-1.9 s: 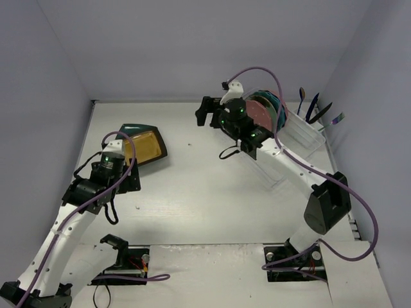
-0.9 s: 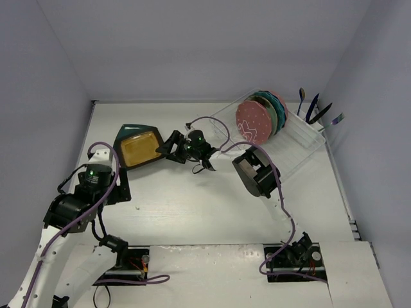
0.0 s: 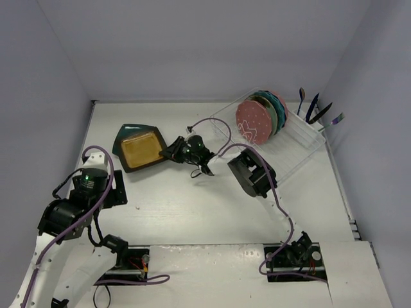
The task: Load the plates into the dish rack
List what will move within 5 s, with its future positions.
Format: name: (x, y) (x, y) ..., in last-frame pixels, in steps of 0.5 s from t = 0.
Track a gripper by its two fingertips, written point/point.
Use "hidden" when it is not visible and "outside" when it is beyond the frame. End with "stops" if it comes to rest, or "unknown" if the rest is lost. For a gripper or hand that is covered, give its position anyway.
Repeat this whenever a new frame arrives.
yellow square plate with dark rim: (143, 150) (146, 151) (183, 123) (245, 101) (251, 111) (248, 120) stops
left gripper: (119, 171)/(75, 176) (120, 169)/(76, 175) (125, 163)/(82, 168) (136, 155)/(96, 158) (141, 149)/(102, 153) (144, 148)/(105, 152) (146, 147)/(111, 151) (143, 142)/(116, 144) (130, 149)/(112, 144) (121, 148)/(108, 142) (123, 147)/(119, 144)
right gripper: (159, 153)/(162, 155) (164, 149)/(166, 151) (199, 118)/(202, 121) (254, 94)/(257, 96) (257, 106)/(260, 106) (254, 116)/(259, 114) (253, 115)/(267, 115) (260, 111)/(281, 115) (251, 123)/(270, 134) (247, 130)/(266, 145) (244, 132)/(263, 147)

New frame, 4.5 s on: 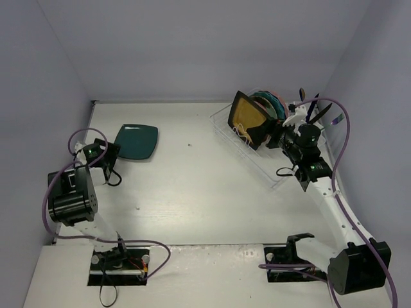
dark teal square plate: (136, 141) (141, 138) (149, 145) (151, 142) (154, 140) (158, 142) (169, 135) (215, 108) (240, 109) (246, 120) (243, 124)
left gripper: (120, 147)/(108, 141) (123, 147)/(120, 144) (132, 154)/(129, 153) (133, 153)/(130, 151) (134, 153)/(132, 151) (138, 154)/(135, 152) (143, 160)/(136, 150) (138, 152)/(110, 137) (122, 143)/(90, 144) (125, 148)/(88, 153) (125, 148)/(88, 153)
right gripper: (247, 130)/(266, 146) (243, 133)/(263, 147) (215, 145)/(236, 154) (193, 153)/(212, 158) (176, 154)/(190, 157) (165, 146)/(171, 149) (178, 137)/(180, 140) (220, 106)/(224, 107) (239, 94)/(243, 94) (238, 101)/(243, 100) (236, 105)/(240, 104)

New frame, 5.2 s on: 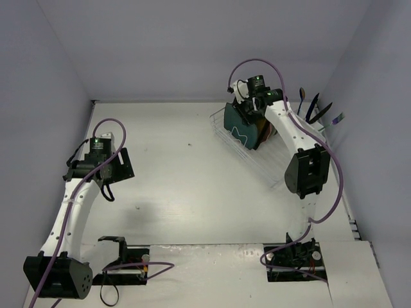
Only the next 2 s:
left gripper: (125, 148)/(88, 153) (125, 148)/(86, 154) (125, 146)/(85, 152) (120, 150)/(79, 155) (107, 163)/(67, 169)
right gripper: (234, 107)/(239, 105) (235, 102)/(254, 103) (272, 121)/(292, 121) (287, 152)/(305, 157) (299, 177)/(317, 183)

